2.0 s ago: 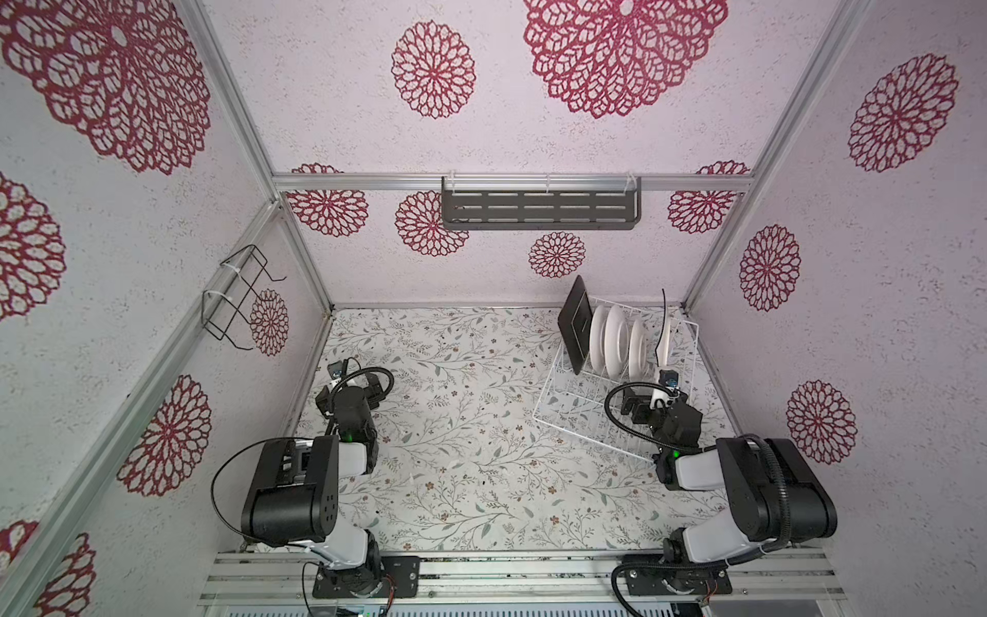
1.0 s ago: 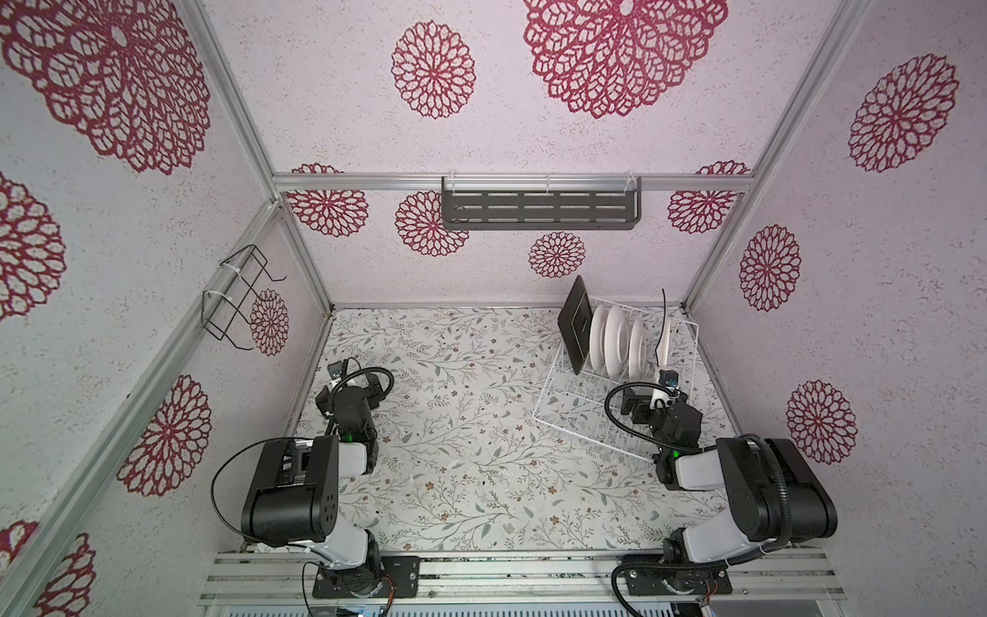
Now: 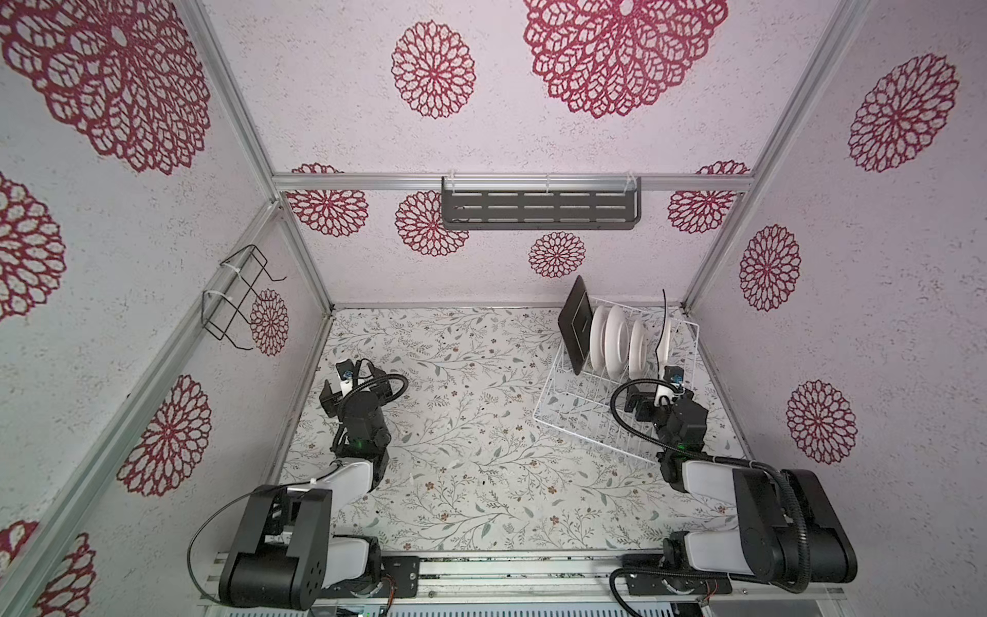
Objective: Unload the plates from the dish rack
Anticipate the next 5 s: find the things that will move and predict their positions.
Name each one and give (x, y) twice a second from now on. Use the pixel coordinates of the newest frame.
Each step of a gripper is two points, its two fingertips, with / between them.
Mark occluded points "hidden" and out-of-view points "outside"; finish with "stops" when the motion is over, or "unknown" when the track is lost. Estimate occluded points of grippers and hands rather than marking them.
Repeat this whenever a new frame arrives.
robot's left gripper: (328, 382)/(369, 366) (354, 372)/(397, 359) (393, 394)/(434, 386) (402, 389)/(443, 382) (410, 384)/(451, 379) (412, 383)/(453, 378) (420, 382)/(459, 377) stops
robot's right gripper: (629, 382)/(669, 383) (614, 385)/(656, 384) (619, 382)/(662, 390) (632, 359)/(678, 375) (643, 338)/(692, 351) (646, 349)/(692, 360) (643, 374)/(682, 378) (653, 377)/(680, 380) (658, 367)/(683, 371) (660, 366)/(678, 370) (661, 366)/(673, 369)

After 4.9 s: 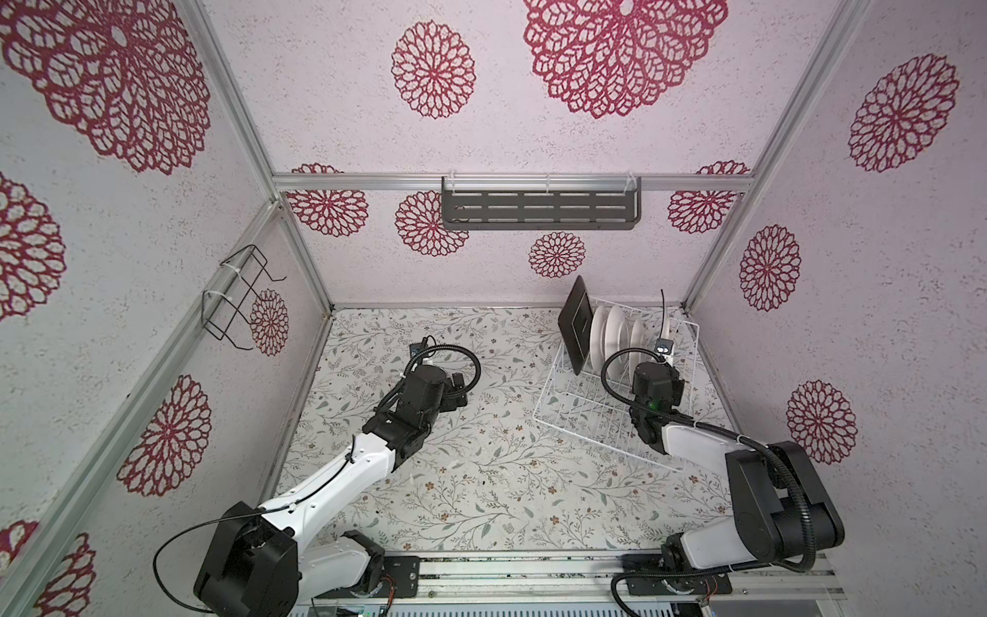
robot's right gripper: (661, 366)/(674, 369) (662, 365)/(670, 368) (664, 366)/(670, 368) (665, 367)/(671, 369) (668, 370)/(673, 371) (668, 369)/(674, 371) (670, 366)/(676, 367) (672, 361)/(678, 362) (673, 359)/(679, 360) (682, 347)/(687, 348) (683, 344)/(687, 345)

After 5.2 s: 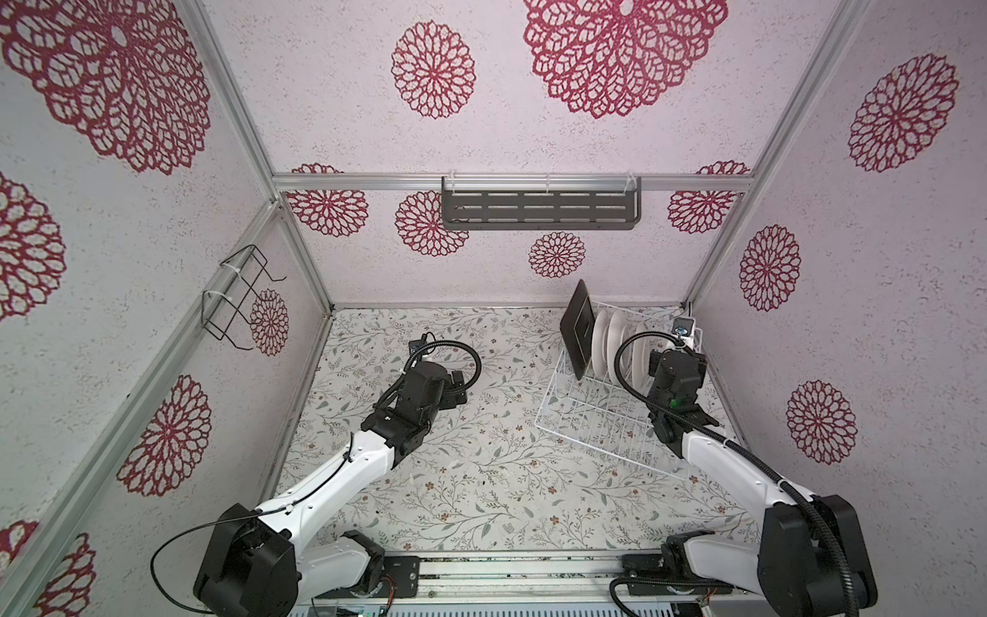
white square plate with black rim: (679, 335) (683, 336) (685, 336) (687, 333) (689, 329) (686, 320) (663, 316) (645, 325) (623, 321) (583, 330) (560, 322)
robot's left gripper: (419, 380)/(460, 375) (420, 379)/(460, 373) (421, 378)/(461, 370) (430, 379)/(467, 369) (442, 378)/(476, 367) (453, 371)/(482, 356) (459, 364)/(484, 347) (466, 361)/(483, 342) (493, 355)/(501, 335) (506, 351)/(511, 333) (514, 350)/(518, 333)
robot's right gripper: (684, 341)/(689, 342) (692, 335)/(697, 336) (692, 331)/(697, 332) (695, 329)/(700, 330) (709, 324)/(714, 325) (716, 325)/(720, 327) (696, 323)/(698, 325) (680, 339)/(682, 341) (660, 335)/(661, 337) (617, 339)/(618, 341) (597, 327)/(598, 329)

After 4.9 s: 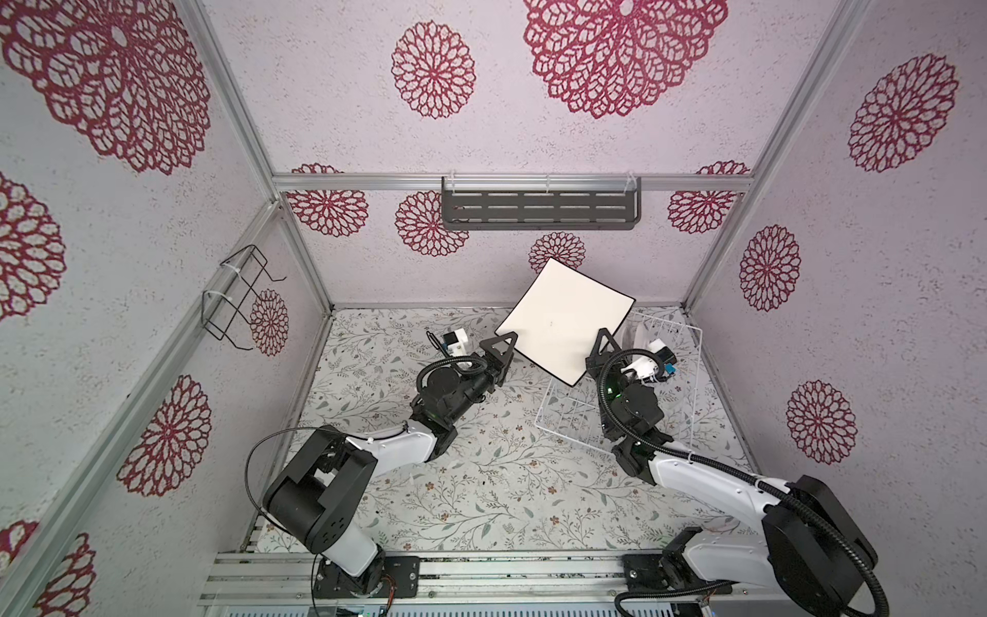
white square plate with black rim: (564, 322) (543, 322) (537, 321) (535, 317) (535, 315) (532, 323) (517, 325) (482, 324) (437, 330) (391, 345) (373, 357)
robot's left gripper: (512, 352)/(516, 334) (516, 349)/(518, 333) (515, 344)/(516, 332) (515, 340)/(515, 334) (514, 336)/(514, 333) (512, 343)/(512, 340) (498, 344)/(499, 340) (473, 336)/(473, 332) (421, 354)/(421, 350) (379, 369)/(378, 365) (352, 386)/(352, 382)
robot's right gripper: (601, 329)/(602, 331) (580, 332)/(582, 334) (575, 332)/(576, 334) (572, 330)/(573, 331) (573, 326)/(574, 328) (568, 324)/(579, 340) (581, 318)/(590, 340) (580, 326)/(591, 349) (571, 333)/(588, 357) (558, 333)/(579, 355) (542, 343)/(566, 362)

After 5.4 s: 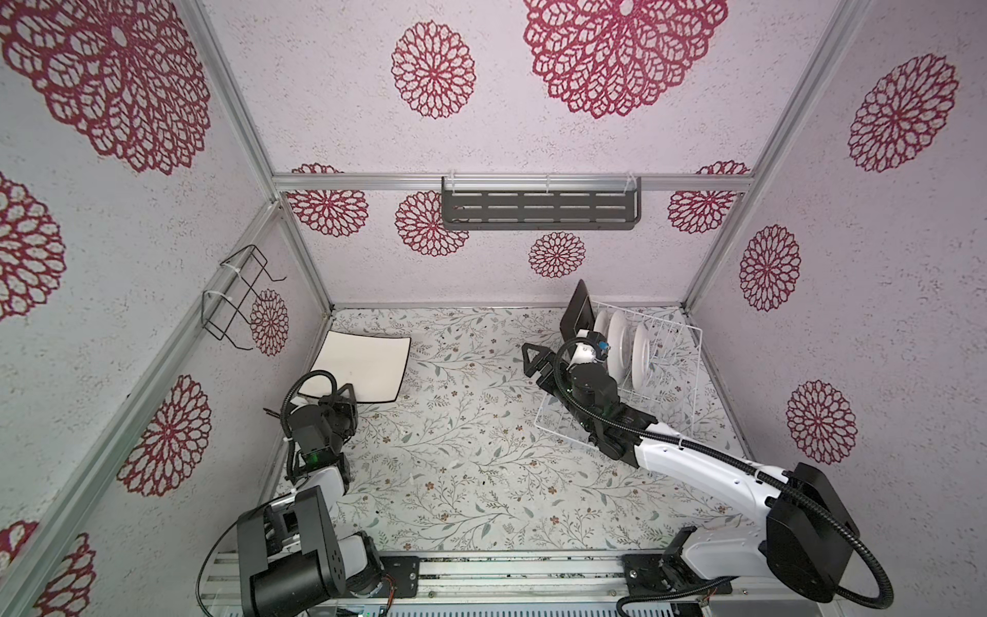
white square plate with black rim: (358, 367) (355, 371) (356, 374) (358, 378) (359, 381) (359, 382) (360, 384) (361, 387) (363, 390) stops
robot's left gripper: (350, 389)/(349, 385) (345, 395)/(345, 390) (349, 399)/(348, 394) (351, 399)/(350, 394) (351, 402)/(350, 397) (351, 404)/(350, 399) (348, 401)/(346, 387) (349, 409)/(347, 385) (350, 413)/(349, 383) (353, 423)/(353, 390) (352, 428)/(354, 394)
robot's right gripper: (524, 346)/(549, 363) (521, 362)/(546, 378) (514, 366)/(539, 382) stops

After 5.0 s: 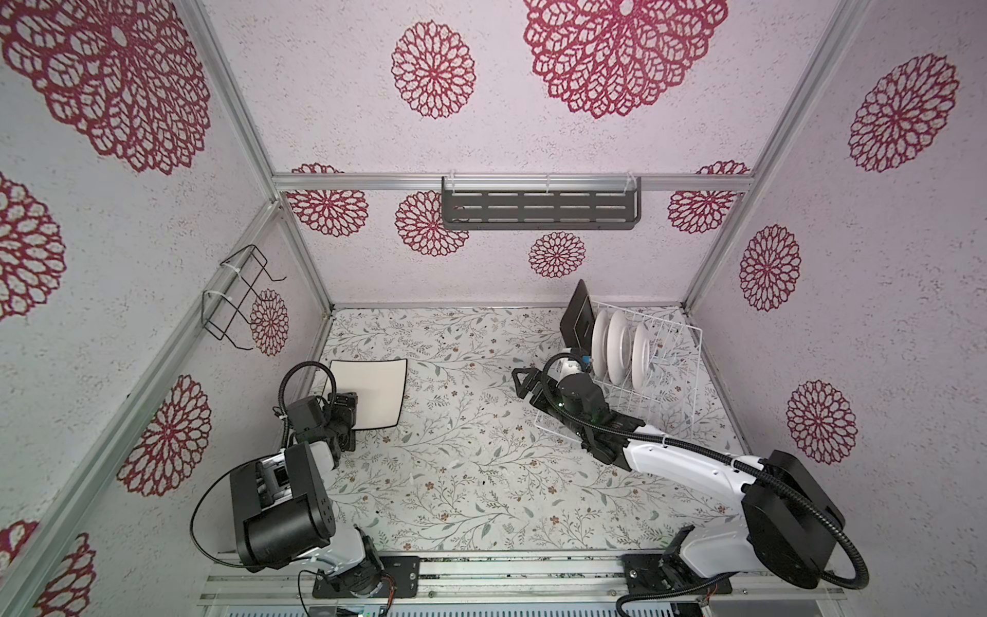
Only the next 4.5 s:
robot's left gripper: (352, 428)/(354, 394) (351, 434)/(355, 399) (346, 439)/(354, 403) (347, 425)/(356, 391) (365, 417)/(378, 386) (383, 416)/(398, 388) (382, 415)/(398, 386) (385, 410)/(400, 382) stops
robot's right gripper: (513, 373)/(539, 388) (516, 375)/(542, 390) (517, 375)/(542, 390) (524, 374)/(551, 388) (533, 361)/(568, 374) (549, 355)/(590, 367) (551, 350)/(594, 359) (548, 347)/(586, 350) (556, 336)/(586, 338) (564, 330)/(589, 332)

